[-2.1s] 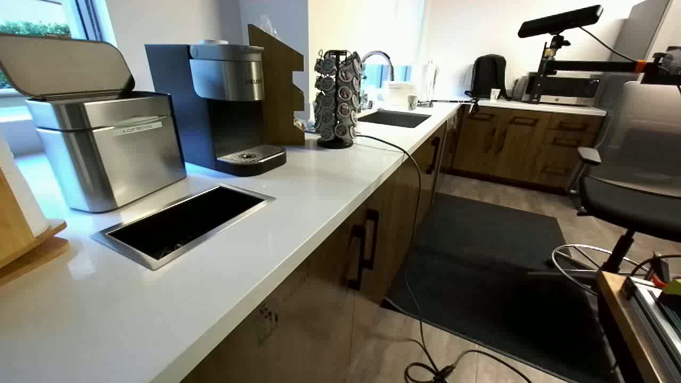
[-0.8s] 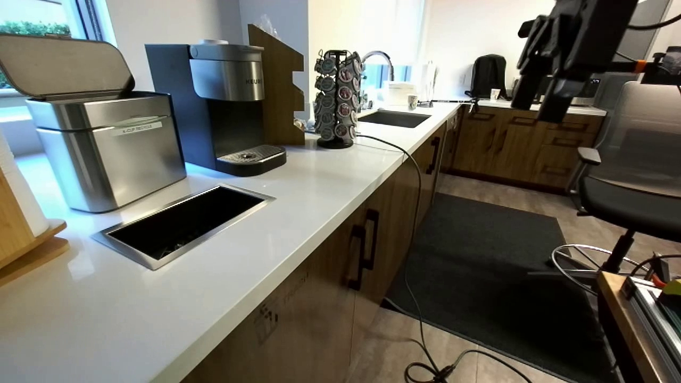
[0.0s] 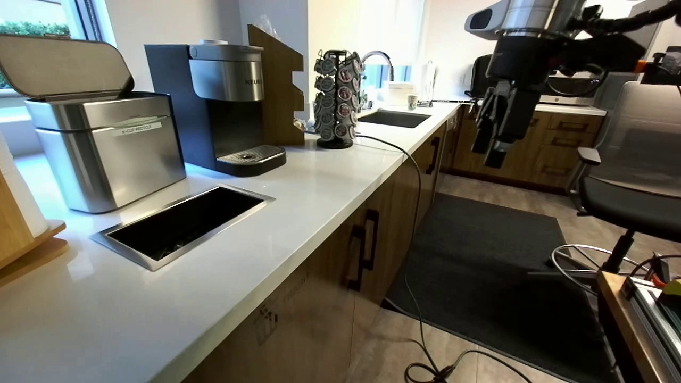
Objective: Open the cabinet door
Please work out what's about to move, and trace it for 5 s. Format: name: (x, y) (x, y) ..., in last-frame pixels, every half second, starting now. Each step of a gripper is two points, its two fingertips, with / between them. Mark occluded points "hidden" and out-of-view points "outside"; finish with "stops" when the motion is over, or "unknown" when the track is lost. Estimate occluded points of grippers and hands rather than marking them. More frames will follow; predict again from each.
gripper: (478, 153)/(492, 167) (442, 166)/(438, 183) (423, 190)/(415, 208) (406, 197)/(394, 213) (406, 197)/(394, 213) (402, 202)/(390, 218) (387, 210)/(377, 222) (381, 215)/(370, 227) (371, 220)/(364, 228) (364, 225)/(360, 230) (363, 229)/(361, 231)

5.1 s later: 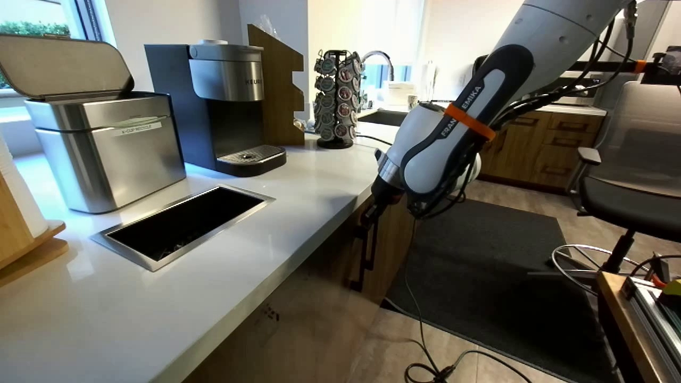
brown wooden cabinet door with black handle: (294, 332) (307, 334) (326, 337) (349, 341) (375, 347) (401, 353) (419, 357) (428, 361) (426, 360) (389, 352) (368, 345)
gripper: (364, 230)/(362, 232) (381, 236)/(379, 238) (404, 246)/(401, 248) (437, 265)/(434, 266) (463, 282)/(460, 283) (485, 297)/(481, 298) (512, 316)/(499, 318) (497, 315)/(464, 322) (475, 328)/(449, 344) (462, 281)/(439, 296) (478, 225)/(462, 231)

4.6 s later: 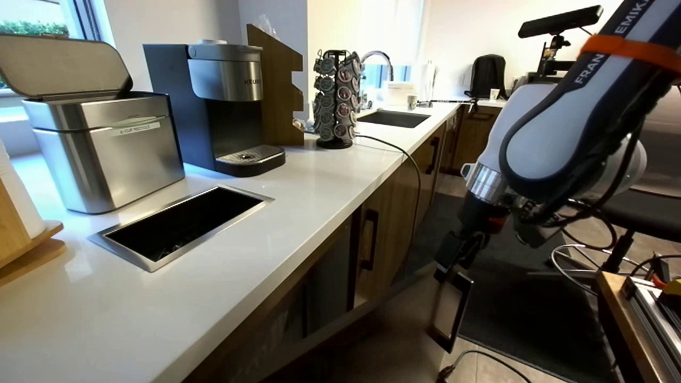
brown wooden cabinet door with black handle: (381, 350) (365, 344) (366, 344) (367, 345) (367, 345) (367, 345) (367, 345) (377, 347) (413, 354) (465, 363) (505, 369)
gripper: (461, 268)/(439, 281) (483, 210)/(469, 215) (480, 148)/(470, 150) (444, 164)/(432, 164) (415, 194)/(405, 193) (409, 234)/(408, 234) (414, 248)/(414, 248) (419, 257)/(419, 257) (434, 283)/(434, 283) (445, 334)/(445, 334) (446, 370)/(446, 370)

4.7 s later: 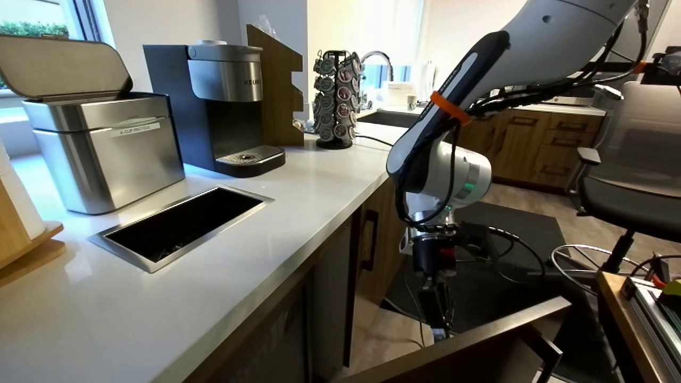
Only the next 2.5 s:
brown wooden cabinet door with black handle: (490, 367) (519, 370) (549, 373) (572, 376) stops
gripper: (446, 356)/(446, 356) (449, 376)/(449, 376) outside (412, 324)/(408, 322) (439, 236)/(436, 233) (482, 146)/(488, 147)

